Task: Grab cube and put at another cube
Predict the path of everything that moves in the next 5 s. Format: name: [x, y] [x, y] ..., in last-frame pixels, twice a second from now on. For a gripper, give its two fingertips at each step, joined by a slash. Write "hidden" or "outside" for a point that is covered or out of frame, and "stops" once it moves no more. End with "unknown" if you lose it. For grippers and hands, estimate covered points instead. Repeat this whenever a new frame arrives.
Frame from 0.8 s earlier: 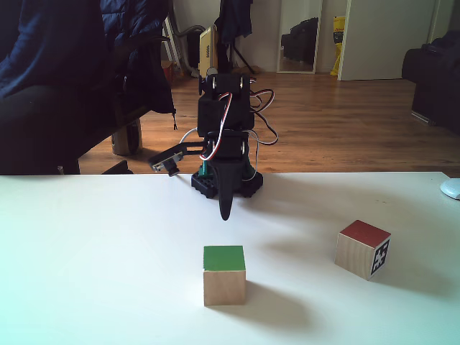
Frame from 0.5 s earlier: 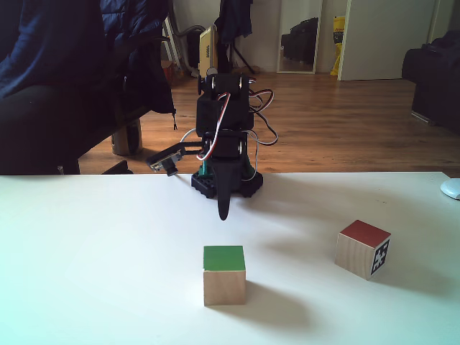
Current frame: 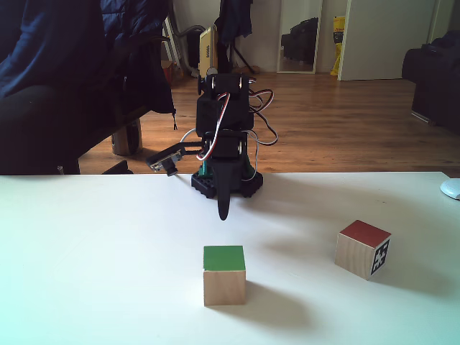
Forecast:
wooden cube with green top: [224, 275] [224, 275] [224, 275] [224, 275] [224, 275] [224, 275] [222, 275] [244, 232] [295, 185] [342, 178] [356, 196]
gripper: [223, 220]/[223, 220] [224, 202]/[223, 197] [230, 191]/[228, 191] [231, 219]/[224, 246] [224, 242]/[213, 279] [228, 261]/[218, 304] [228, 274]/[219, 311] [228, 266]/[219, 295] [296, 189]/[303, 205] [338, 180]/[354, 196] [350, 200]/[367, 220]

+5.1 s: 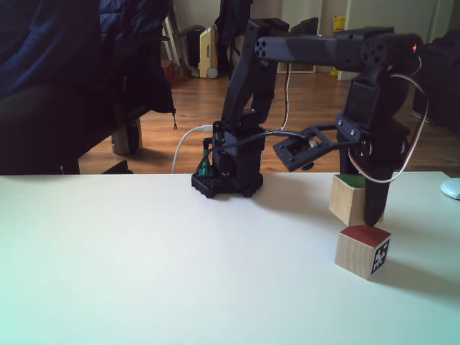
wooden cube with green top: [357, 199] [367, 202] [367, 212] [368, 214] [369, 216] stops
gripper: [349, 202]/[366, 223] [358, 205]/[377, 225] [359, 214]/[376, 237] [353, 219]/[372, 249] [359, 213]/[381, 244] [370, 173]/[399, 192] [322, 136]/[339, 134] [266, 180]/[266, 179] [258, 212]/[258, 212] [253, 221]/[253, 221] [248, 222]/[248, 222]

